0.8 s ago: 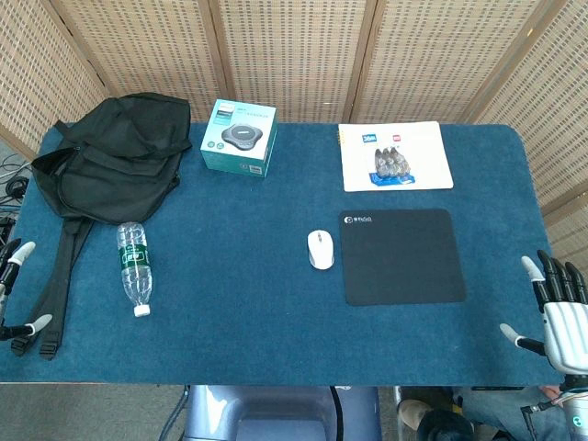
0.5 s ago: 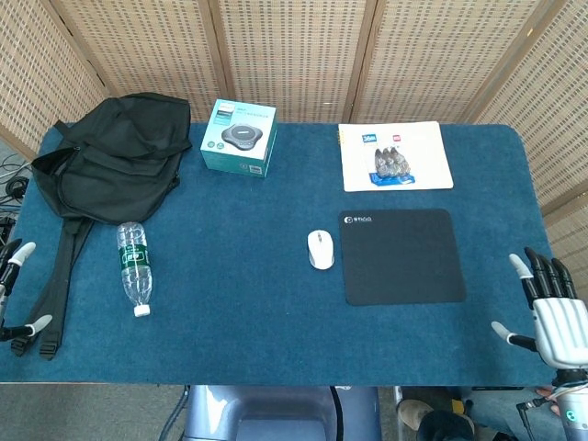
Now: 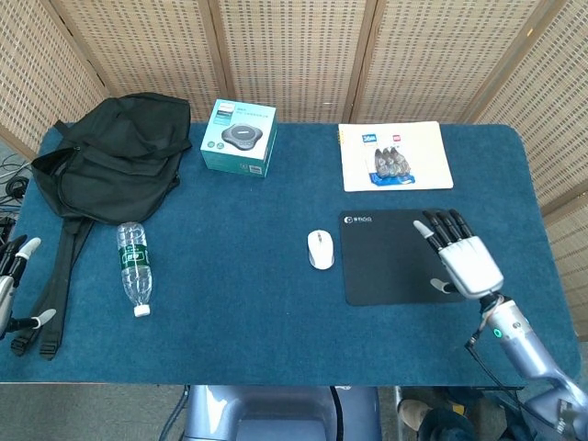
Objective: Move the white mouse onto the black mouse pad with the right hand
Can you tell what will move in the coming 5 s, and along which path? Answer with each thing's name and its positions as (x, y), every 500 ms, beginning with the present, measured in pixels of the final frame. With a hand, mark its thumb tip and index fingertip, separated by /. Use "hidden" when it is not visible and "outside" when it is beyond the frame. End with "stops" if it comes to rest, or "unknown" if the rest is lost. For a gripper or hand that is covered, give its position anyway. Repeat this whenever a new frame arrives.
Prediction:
white computer mouse: (321, 249) (321, 249) (318, 249) (315, 249) (311, 248) (311, 248) (314, 250) (325, 250) (349, 249) (401, 247) (401, 258)
right hand: (432, 281)/(415, 222) (390, 267)/(362, 218) (353, 264)/(322, 216) (320, 261)/(290, 212) (309, 255)/(276, 205) (322, 271)/(283, 229) (330, 274)/(293, 244) (332, 271)/(304, 254) (347, 269)/(326, 263) (397, 269)/(380, 265) (394, 275)/(377, 271)

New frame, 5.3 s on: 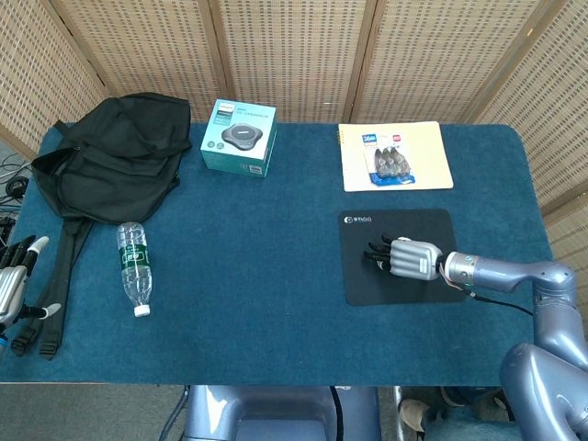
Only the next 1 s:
left hand: (59, 305)/(47, 238) (61, 307)/(48, 238) (59, 318)/(48, 246)
right hand: (386, 268)/(366, 255) (402, 269)/(371, 243) (458, 282)/(430, 232)

